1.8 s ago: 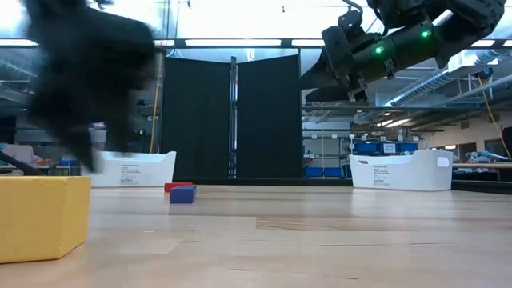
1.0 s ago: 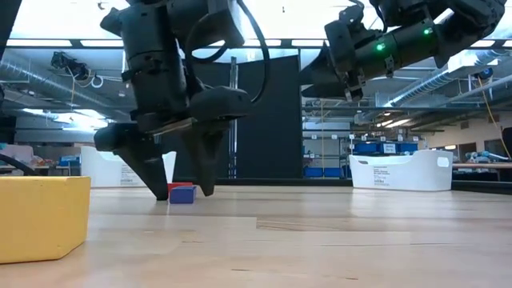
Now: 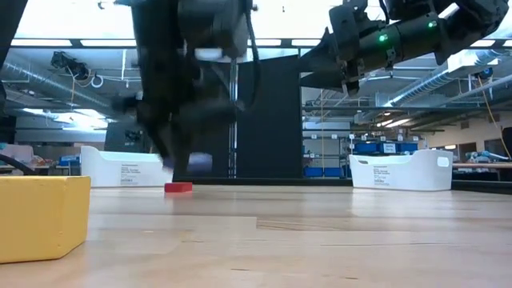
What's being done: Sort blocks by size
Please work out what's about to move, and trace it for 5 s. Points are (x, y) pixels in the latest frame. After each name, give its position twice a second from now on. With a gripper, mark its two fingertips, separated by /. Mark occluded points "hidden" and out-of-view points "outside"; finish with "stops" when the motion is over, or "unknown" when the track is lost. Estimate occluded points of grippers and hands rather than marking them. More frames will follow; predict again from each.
purple block: (188, 163) (165, 139) (143, 138) hidden hidden hidden hidden hidden hidden hidden hidden
robot's left gripper: (171, 167)/(180, 171) (151, 108)/(158, 111) (133, 141)/(140, 144) (118, 146)/(133, 153) (140, 121)/(157, 121) (147, 91)/(164, 81) (160, 45)/(174, 27) (149, 11)/outside (145, 4)/outside stops
robot's right gripper: (289, 69)/(297, 82) (293, 50)/(299, 64) (294, 49)/(299, 63) (294, 48)/(300, 63) (295, 41)/(298, 57) (285, 53)/(288, 69) (225, 89)/(238, 99) (169, 116)/(192, 121) (283, 130)/(298, 133) outside outside

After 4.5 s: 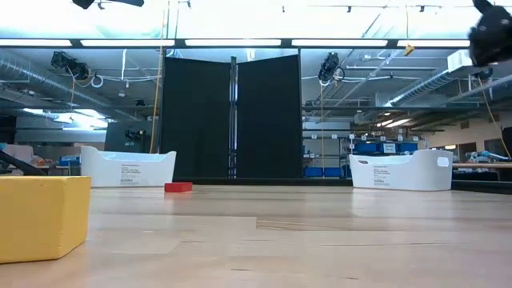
blue block: hidden hidden hidden (382, 150) (254, 54) (176, 70) (149, 122) hidden hidden hidden hidden
robot's left gripper: (145, 5)/outside (145, 5)/outside (142, 7)/outside (120, 31)/(120, 7) (120, 15)/outside (123, 11)/outside (124, 11)/outside (100, 61)/(103, 46) (27, 110)/(10, 105) outside outside
robot's right gripper: outside outside outside (387, 165)/(389, 165) (245, 56)/(248, 59) (171, 68)/(175, 71) (143, 99)/(150, 104) (135, 71)/(144, 83) (189, 70)/(198, 77) (266, 57)/(274, 63) (305, 49)/(311, 56)

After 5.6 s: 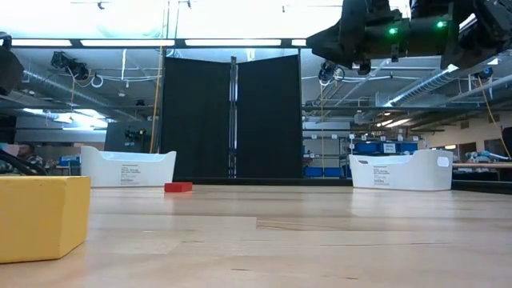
small yellow block: hidden hidden hidden (238, 91) (320, 108) (357, 127) (364, 148) hidden hidden hidden hidden
robot's left gripper: outside outside outside (197, 112)/(202, 102) (328, 110)/(337, 104) (372, 126)/(381, 121) (364, 147)/(375, 141) (367, 137)/(383, 128) (387, 88)/(387, 88) (307, 68)/(307, 68) (214, 39)/(214, 38)
robot's right gripper: (305, 41)/(312, 50) (306, 42)/(312, 50) (306, 41)/(313, 49) (322, 6)/(328, 16) outside outside outside outside outside outside (258, 47)/(264, 55)

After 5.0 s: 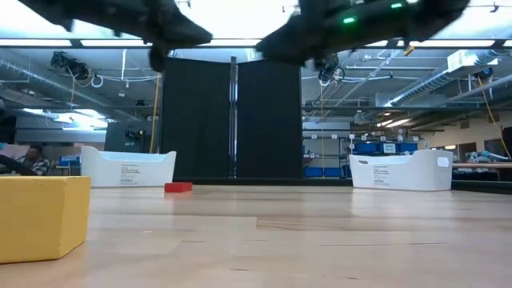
red block: (178, 187) (178, 187) (178, 187) (178, 187) (178, 187) (186, 187) (178, 187) (173, 153) (168, 120) (152, 131) hidden
robot's left gripper: (214, 39)/(214, 38) (172, 75)/(172, 75) (156, 42)/(156, 42) (154, 42)/(154, 42) (153, 49)/(153, 49) (153, 49)/(153, 48) (153, 49)/(153, 48) (158, 36)/(158, 36) (160, 30)/(160, 30) (161, 25)/(161, 25) (161, 25)/(161, 25)
robot's right gripper: (258, 47)/(264, 55) (185, 95)/(199, 98) (178, 121)/(198, 129) (148, 148)/(176, 153) (147, 175)/(185, 179) (162, 190)/(195, 192) (170, 193)/(184, 193) (142, 136)/(154, 141) (163, 115)/(171, 122) (149, 123)/(157, 130) (148, 127)/(162, 136)

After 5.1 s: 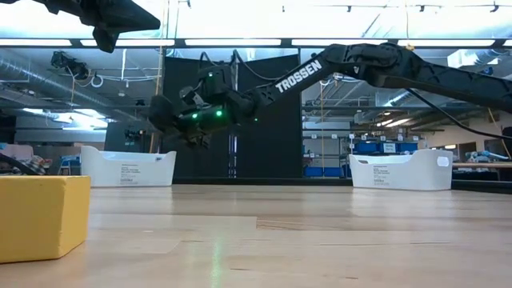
robot's left gripper: (161, 25)/(161, 25) (159, 27)/(159, 27) (160, 48)/(160, 48) (141, 71)/(121, 54) outside outside outside outside outside outside outside
robot's right gripper: (145, 125)/(163, 137) (149, 104)/(166, 112) (217, 76)/(222, 80) (287, 66)/(289, 68) (308, 59)/(310, 62) (311, 55)/(312, 58) (313, 49)/(314, 52) (316, 42)/(316, 46) stops

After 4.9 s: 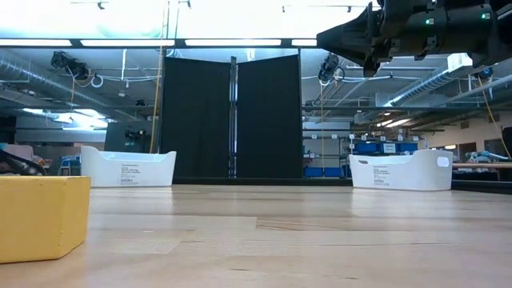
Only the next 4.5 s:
long yellow block: hidden hidden hidden hidden hidden hidden hidden hidden (150, 83) (132, 127)
robot's left gripper: outside outside outside outside outside outside outside (81, 63)/(82, 65) (148, 76)/(157, 80) (133, 127)/(141, 131)
robot's right gripper: (316, 39)/(317, 42) (317, 37)/(317, 41) (317, 33)/(317, 37) (317, 32)/(317, 36) (317, 31)/(317, 36) (317, 31)/(317, 35) (317, 31)/(317, 35) (317, 31)/(317, 35) (320, 21)/(320, 25) (325, 3)/(324, 8)

